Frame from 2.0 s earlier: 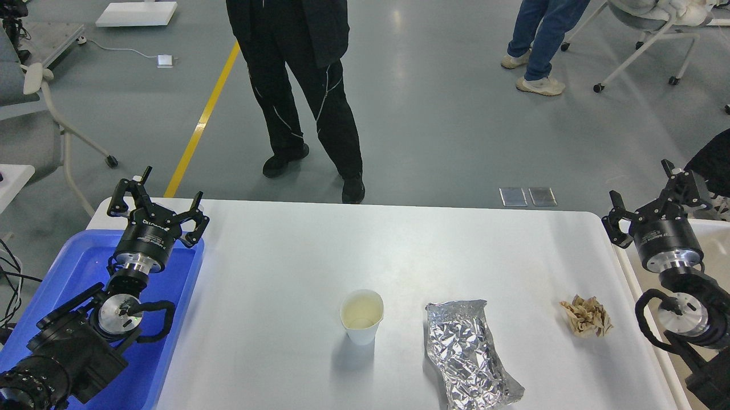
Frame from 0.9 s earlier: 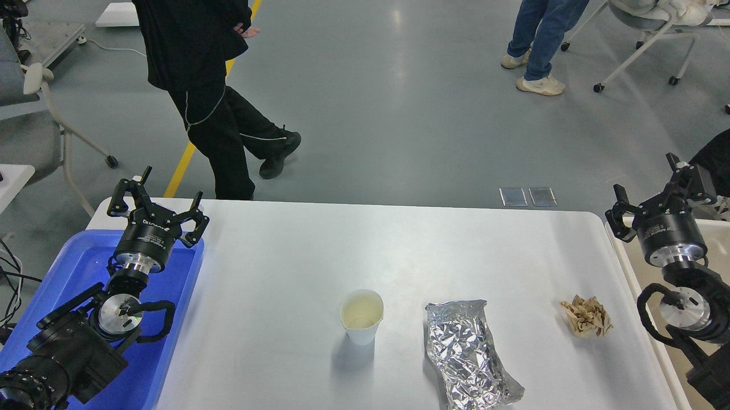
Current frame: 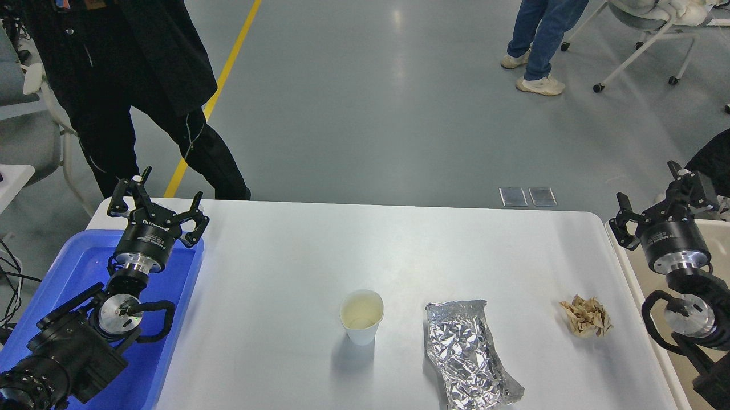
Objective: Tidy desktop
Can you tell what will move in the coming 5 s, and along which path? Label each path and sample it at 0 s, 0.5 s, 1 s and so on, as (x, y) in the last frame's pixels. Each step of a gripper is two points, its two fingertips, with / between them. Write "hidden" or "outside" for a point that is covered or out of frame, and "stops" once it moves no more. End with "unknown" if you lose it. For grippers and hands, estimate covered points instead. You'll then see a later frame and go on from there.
white paper cup: (362, 317) (362, 317) (362, 317) (362, 317) (362, 317) (362, 317) (362, 317) (362, 317) (362, 317) (373, 321) (377, 279)
robot's right gripper: (682, 163)/(633, 191) (685, 140)/(652, 178) (645, 126)/(638, 166) (531, 146)/(552, 161) (419, 235)/(446, 219) (363, 293)/(389, 267) (350, 307)/(377, 282) (353, 309)/(381, 285) (356, 310)/(381, 290) (372, 302)/(372, 302) (366, 293)/(366, 293)

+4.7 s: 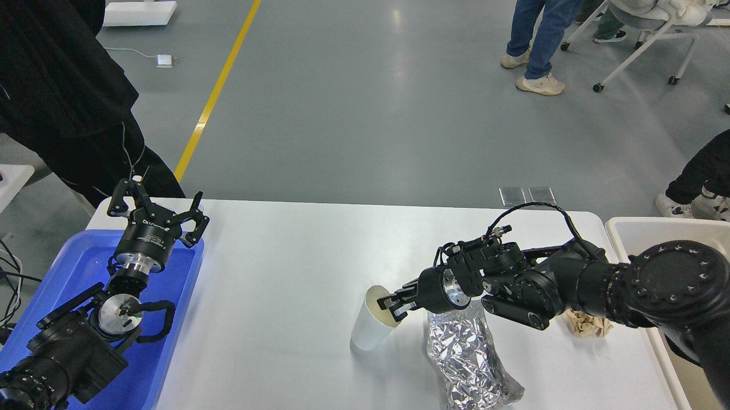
white paper cup: (374, 318) (380, 242) (387, 167) (456, 79) (605, 106) (725, 137) (717, 211) (709, 286) (704, 328) hidden hidden
robot's right gripper: (372, 301)/(372, 301) (370, 265)/(370, 265) (390, 154)/(390, 154) (473, 39)/(473, 39) (642, 33)/(642, 33) outside outside outside outside outside outside/(715, 205)

